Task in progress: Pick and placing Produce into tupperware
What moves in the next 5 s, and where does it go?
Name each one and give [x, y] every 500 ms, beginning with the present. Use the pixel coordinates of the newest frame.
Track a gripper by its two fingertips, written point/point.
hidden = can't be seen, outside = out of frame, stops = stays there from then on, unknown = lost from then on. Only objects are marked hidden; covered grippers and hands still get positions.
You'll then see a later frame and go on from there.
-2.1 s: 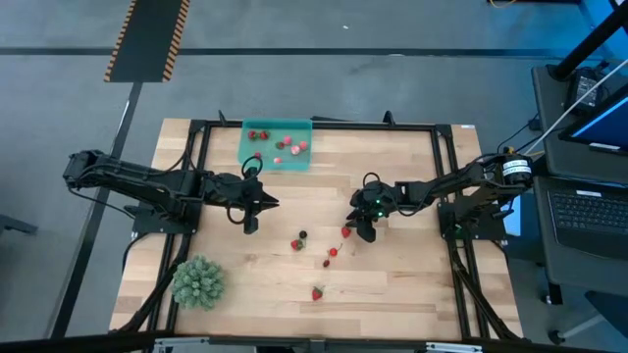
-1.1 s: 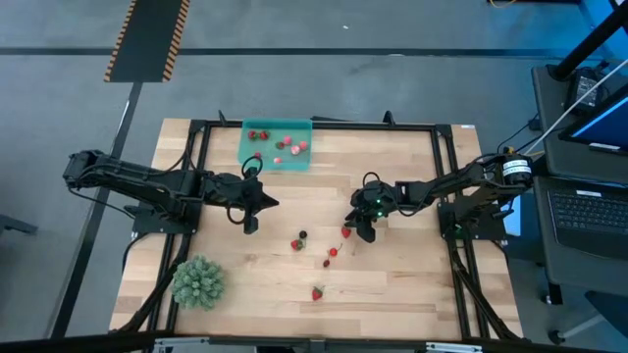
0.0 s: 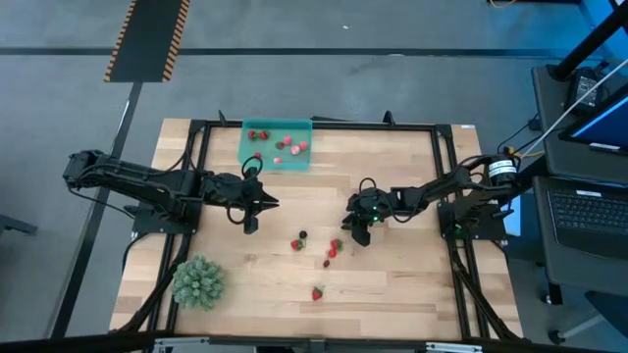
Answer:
red strawberry: [336, 244] [336, 243] [336, 241] [336, 241] [335, 241] [335, 241] [325, 235] [297, 143] [289, 139] [281, 134] [278, 129]
robot's right gripper: [342, 228]/[342, 223] [338, 231]/[338, 226] [339, 238]/[339, 232] [344, 245]/[344, 238] [342, 246]/[342, 239] [341, 244]/[341, 239] [331, 234]/[331, 234] [305, 147]/[305, 147] [280, 127]/[280, 127] [272, 123]/[272, 123] [281, 127]/[281, 127]

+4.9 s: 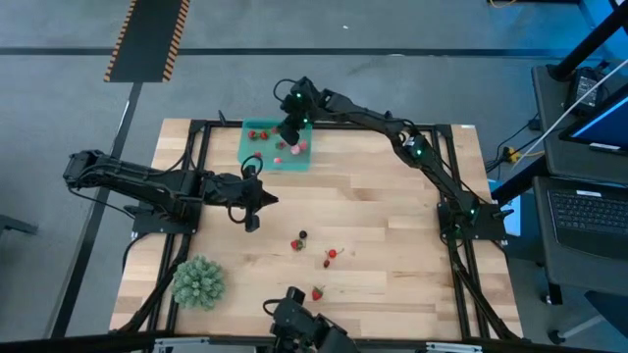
red strawberry: [275, 130] [278, 124] [287, 135] [278, 164] [272, 176] [271, 177] [271, 176] [270, 175] [270, 175] [266, 149] hidden
robot's left gripper: [278, 200]/[278, 200] [281, 185]/[281, 186] [269, 156]/[276, 167] [269, 161]/[275, 178] [273, 168]/[276, 185] [274, 165]/[277, 183] [275, 170]/[277, 181] [275, 171]/[277, 180] [275, 169]/[277, 178] [268, 144]/[273, 149] [269, 134]/[276, 136]
robot's right gripper: [279, 126]/[279, 126] [281, 126]/[281, 126] [299, 123]/[299, 123] [281, 163]/[281, 163] [277, 172]/[276, 172] [276, 172]/[276, 172] [276, 173]/[276, 172] [276, 174]/[276, 172] [290, 158]/[289, 151] [348, 147]/[346, 137] [382, 152]/[380, 142]

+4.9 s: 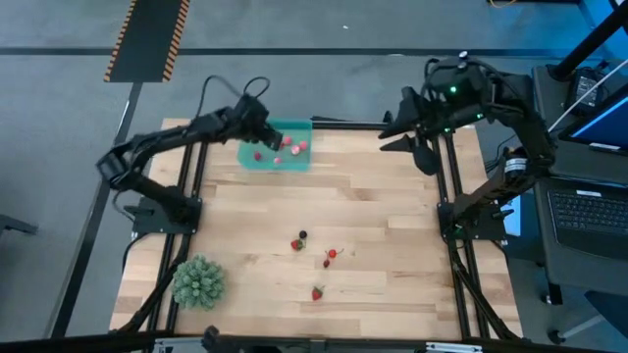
robot's left gripper: [272, 134]/[278, 137] [272, 140]/[278, 142] [265, 141]/[271, 143] [262, 138]/[272, 142] [269, 135]/[278, 140] [265, 165]/[270, 175] [267, 184]/[270, 197] [267, 187]/[269, 199] [270, 190]/[272, 202] stops
robot's right gripper: [380, 150]/[378, 139] [379, 158]/[377, 148] [378, 159]/[377, 149] [378, 159]/[377, 149] [381, 161]/[379, 151] [382, 164]/[381, 155] [376, 198]/[372, 189] [352, 227]/[349, 219] [352, 238]/[350, 230] [345, 254]/[342, 246] [339, 257]/[336, 249]

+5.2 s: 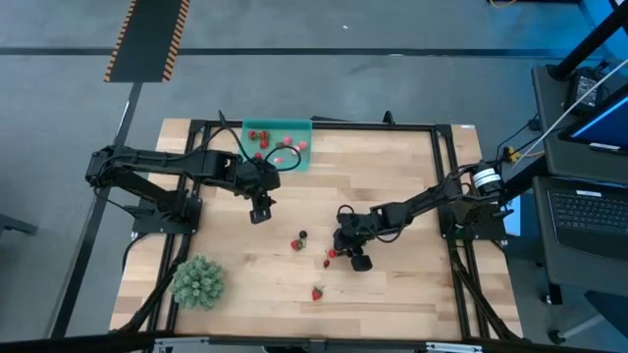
bright red cherry: [333, 253] [331, 246] [303, 184] [284, 146] [282, 135] [290, 136] [294, 135] [294, 138] [294, 142] hidden [293, 145]
robot's left gripper: [273, 190]/[275, 202] [273, 190]/[275, 202] [261, 192]/[263, 204] [250, 193]/[251, 205] [249, 193]/[250, 205] [249, 193]/[251, 205] [250, 193]/[251, 205] [250, 193]/[251, 205] [249, 193]/[251, 205] [242, 199]/[244, 210] [236, 194]/[237, 206]
robot's right gripper: [338, 257]/[336, 249] [335, 246]/[334, 245] [309, 187]/[309, 187] [289, 145]/[289, 145] [285, 137]/[285, 137] [298, 140]/[298, 140] [299, 139]/[299, 139] [296, 139]/[297, 138] [292, 137]/[294, 135] [283, 162]/[283, 158] [308, 177]/[308, 172]

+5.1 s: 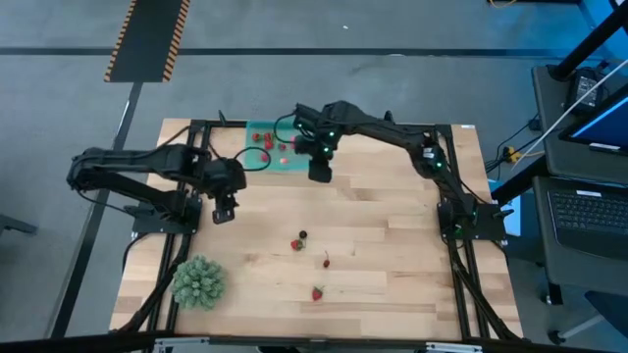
robot's left gripper: [237, 193]/[238, 205] [263, 186]/[266, 197] [271, 172]/[276, 181] [273, 164]/[278, 173] [277, 167]/[280, 177] [257, 190]/[260, 201] [256, 207]/[257, 219] stops
robot's right gripper: [311, 175]/[312, 170] [345, 147]/[347, 140] [380, 159]/[381, 151] [383, 160]/[384, 152] [385, 162]/[385, 154] [365, 195]/[365, 188] [346, 225]/[346, 219] [330, 228]/[330, 222] [317, 246]/[316, 237] [304, 256]/[302, 242] [305, 254]/[304, 242]

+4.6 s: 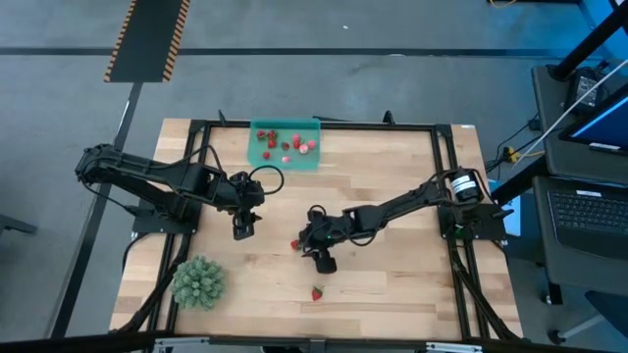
red strawberry: [297, 244] [297, 244] [297, 244] [296, 244] [294, 239] [292, 191] [294, 136] stops
robot's right gripper: [303, 256]/[300, 242] [305, 254]/[304, 242] [302, 252]/[302, 240] [302, 251]/[301, 240] [301, 245]/[301, 245] [297, 194]/[297, 194] [300, 134]/[301, 134] [298, 136]/[298, 136] [304, 137]/[304, 137] [303, 141]/[303, 141] [304, 147]/[304, 147]

